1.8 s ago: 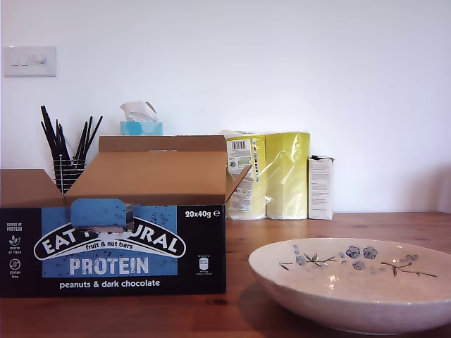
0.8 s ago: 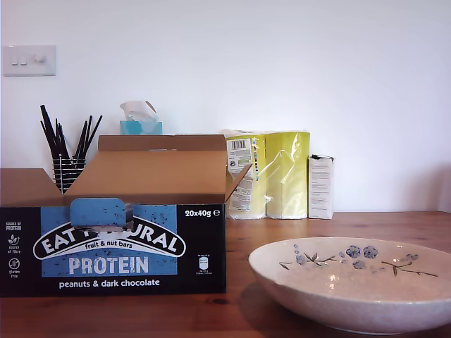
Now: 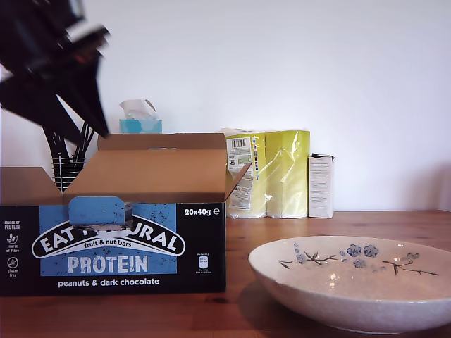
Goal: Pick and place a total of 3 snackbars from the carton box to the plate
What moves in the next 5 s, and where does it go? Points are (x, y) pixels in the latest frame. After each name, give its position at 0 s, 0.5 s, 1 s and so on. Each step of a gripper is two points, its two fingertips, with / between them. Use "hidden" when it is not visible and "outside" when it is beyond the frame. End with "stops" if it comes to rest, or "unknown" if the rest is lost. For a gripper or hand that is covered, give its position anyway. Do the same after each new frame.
blue wrapped snack bar: hidden hidden hidden hidden hidden hidden (247, 103) (346, 137) (382, 224) (396, 258) (408, 284)
black robot gripper: (80, 144)/(106, 137) (101, 179)/(138, 176) (98, 210)/(134, 208) (97, 221)/(131, 220) (136, 181)/(169, 180) (175, 141)/(207, 141) (237, 97)/(268, 94) (332, 134)/(369, 130) (373, 218)/(416, 222) (377, 253)/(429, 259) (378, 248)/(427, 253)

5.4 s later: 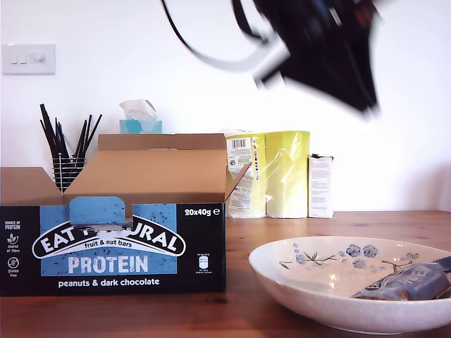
black robot gripper: (366, 113)/(376, 111) (260, 132)/(264, 130) (193, 145)/(201, 143) (144, 166)/(170, 157) (141, 205)/(180, 198) (135, 218)/(174, 214) (136, 225)/(174, 220) (153, 223)/(191, 217) (228, 183)/(264, 178) (304, 144)/(337, 139) (342, 177)/(375, 178)

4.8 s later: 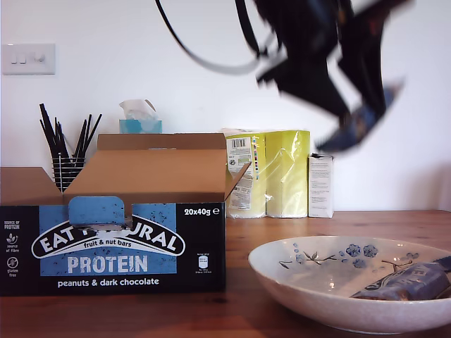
blue wrapped snack bar: (360, 121) (344, 242) (335, 255) (343, 275) stops
black robot gripper: (349, 120)/(381, 115) (333, 235)/(367, 243) (323, 244)/(358, 253) (337, 226)/(370, 229) (370, 125)/(377, 122) (265, 86)/(270, 84) (176, 94)/(188, 92) (121, 149)/(154, 146) (104, 189)/(146, 188) (103, 214)/(144, 213) (103, 227)/(142, 226)

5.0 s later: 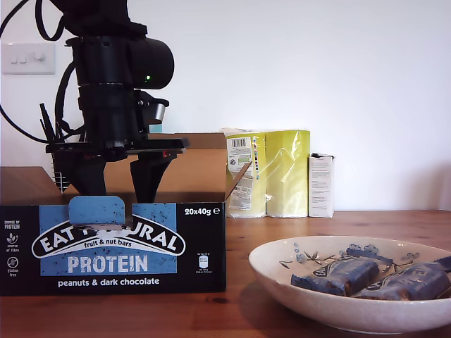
blue wrapped snack bar: hidden hidden hidden hidden (333, 57) (397, 128) (385, 201) (370, 244) (376, 267) stops
black robot gripper: (103, 227)/(142, 226) (105, 234)/(140, 233) (126, 226)/(155, 224) (222, 154)/(240, 146) (319, 82)/(325, 69) (399, 146)/(407, 121) (381, 222)/(394, 192) (359, 265)/(375, 235) (367, 253)/(388, 221) (363, 179)/(371, 154) (319, 84)/(327, 79)

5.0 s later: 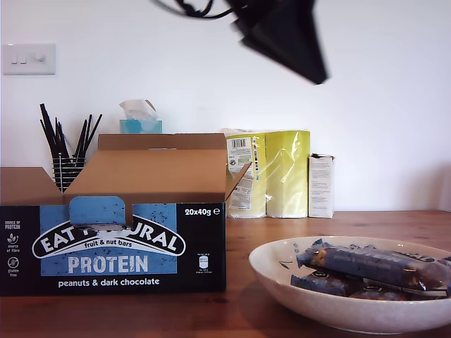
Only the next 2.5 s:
black robot gripper: (319, 84)/(327, 79) (196, 101)/(200, 97) (69, 97)/(73, 94) outside outside outside

